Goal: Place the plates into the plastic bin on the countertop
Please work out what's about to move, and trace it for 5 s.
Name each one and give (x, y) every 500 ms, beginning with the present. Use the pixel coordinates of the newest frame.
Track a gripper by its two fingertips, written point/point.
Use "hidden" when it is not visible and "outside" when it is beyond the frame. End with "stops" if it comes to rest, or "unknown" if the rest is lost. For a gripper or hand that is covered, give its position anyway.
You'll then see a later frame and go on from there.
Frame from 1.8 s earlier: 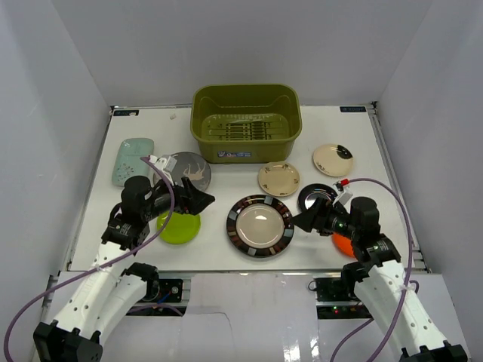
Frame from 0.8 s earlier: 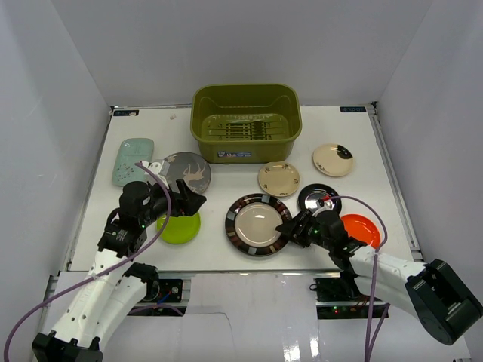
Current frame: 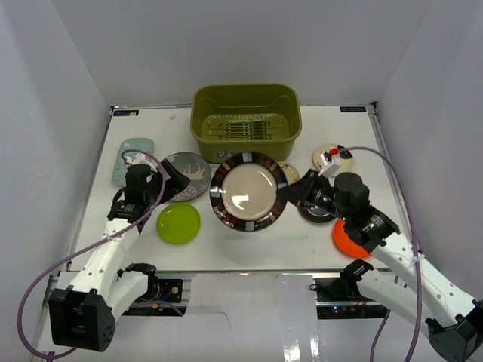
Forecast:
beige plate with dark striped rim: (248, 192) (246, 126) (246, 118) (243, 129) (242, 133) stops
gray reindeer plate: (183, 176) (183, 176) (183, 176) (183, 176) (181, 176) (177, 173) (202, 187) (220, 200) (226, 164) (246, 104) (249, 115)
robot's left gripper: (170, 191)/(188, 179) (150, 191)/(163, 175) (153, 191)/(165, 177) (159, 191)/(168, 180) (165, 192)/(165, 192) (157, 183)/(157, 183) (176, 191)/(176, 191) (192, 199)/(192, 199) (169, 171)/(180, 162) (136, 187)/(144, 169) (128, 199)/(133, 180)
robot's right gripper: (277, 189)/(278, 189) (269, 96)/(269, 96) (267, 113)/(267, 114) (262, 122)/(272, 128) (263, 108)/(278, 115) (256, 136)/(269, 138) (248, 185)/(261, 186) (237, 198)/(244, 199) (245, 168)/(246, 168) (266, 99)/(266, 99) (263, 123)/(263, 124)

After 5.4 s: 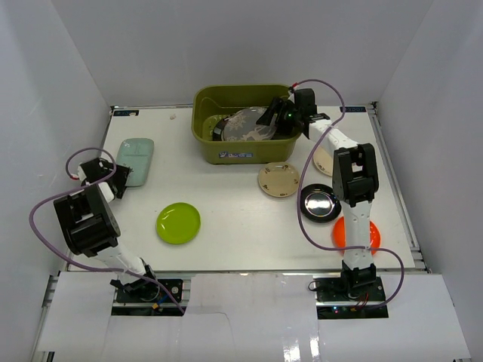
pale teal rectangular plate: (133, 162) (139, 164) (146, 168) (156, 161) (181, 176) (206, 191) (233, 145) (243, 116) (245, 127) stops
lime green plate: (178, 223) (178, 223) (178, 223) (178, 223) (178, 223) (178, 223) (178, 223) (178, 223) (179, 223) (180, 215) (186, 197)
robot's left gripper: (124, 186)/(129, 170) (124, 180)/(124, 179) (131, 186)/(131, 186) (142, 182)/(142, 182) (172, 203)/(172, 203) (178, 201)/(180, 199) (150, 194)/(164, 182) (147, 215)/(162, 199) (153, 224)/(166, 210) (162, 218)/(163, 217) (165, 209)/(165, 209)
robot's right gripper: (257, 122)/(270, 129) (260, 117)/(280, 120) (255, 145)/(274, 145) (224, 177)/(240, 176) (216, 187)/(232, 188) (231, 185)/(232, 185) (260, 130)/(262, 131) (263, 117)/(265, 117) (258, 119)/(273, 125) (264, 113)/(282, 118) (303, 183)/(310, 185)

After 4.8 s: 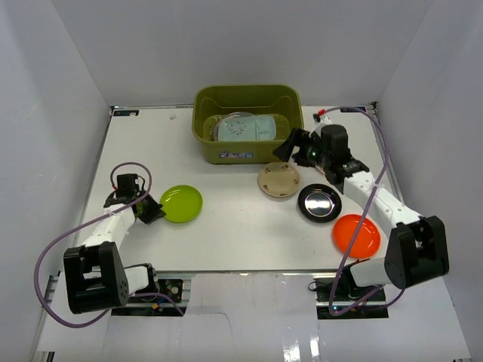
lime green plate: (181, 204) (192, 188) (213, 129) (231, 99) (242, 116) (233, 125) (229, 127) stops
glossy black plate: (319, 203) (319, 203) (316, 199) (321, 176) (297, 126) (264, 106) (243, 126) (235, 127) stops
beige floral plate: (278, 179) (278, 179) (277, 179) (275, 179) (275, 179) (275, 179) (275, 179) (275, 179) (276, 180) (271, 165) (249, 118)
cream plate with dark patch: (333, 160) (333, 160) (333, 160) (333, 160) (333, 160) (333, 160) (333, 160) (333, 160) (332, 159) (331, 152) (344, 119)
robot's left gripper: (163, 214)/(163, 214) (173, 195)/(173, 195) (189, 140)/(189, 140) (212, 104)/(212, 104) (226, 122)/(230, 120) (212, 95)/(229, 86) (229, 188)/(245, 183) (249, 194)/(261, 189) (258, 184)/(258, 184) (255, 153)/(255, 153) (230, 109)/(230, 109)
robot's right gripper: (275, 151)/(292, 155) (324, 183)/(339, 193) (333, 201)/(338, 205) (348, 180)/(348, 180) (304, 117)/(304, 117) (282, 102)/(282, 102) (264, 109)/(276, 112) (358, 159)/(366, 168) (352, 175)/(358, 187) (340, 170)/(341, 171) (362, 137)/(362, 137)

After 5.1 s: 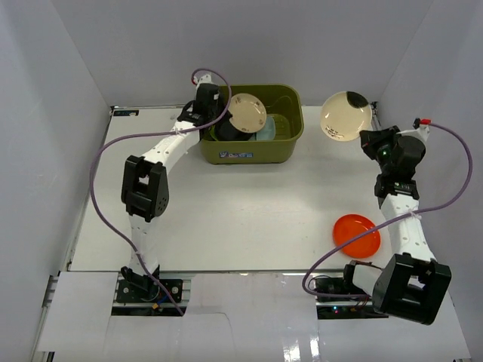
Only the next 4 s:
lime green plate: (228, 126) (217, 127) hidden (217, 127) (217, 127) hidden (217, 127) stops
glossy black plate: (235, 127) (226, 127) (225, 127) (225, 127) (225, 127) hidden (225, 127) stops
beige floral plate: (247, 113) (245, 126) (245, 127) hidden hidden hidden hidden hidden hidden
cream plate with dark patch: (346, 116) (265, 86) (246, 125) (242, 127) stops
orange plate: (356, 236) (356, 236) (356, 236) (356, 236) (360, 242) (317, 149) (251, 95) (242, 122) (241, 124)
robot's left gripper: (230, 113)/(230, 113) (220, 121)/(237, 114) (229, 141)/(246, 137) (297, 210)/(314, 213) (340, 233)/(341, 233) (307, 179)/(307, 179) (229, 90)/(229, 90) (220, 119)/(239, 111) (184, 116)/(204, 117)
robot's right gripper: (362, 132)/(362, 132) (291, 90)/(291, 90) (262, 121)/(271, 124) (323, 79)/(336, 81) (331, 126)/(344, 126) (334, 131)/(347, 131) (331, 138)/(344, 138) (319, 151)/(336, 152) (320, 159)/(341, 159)

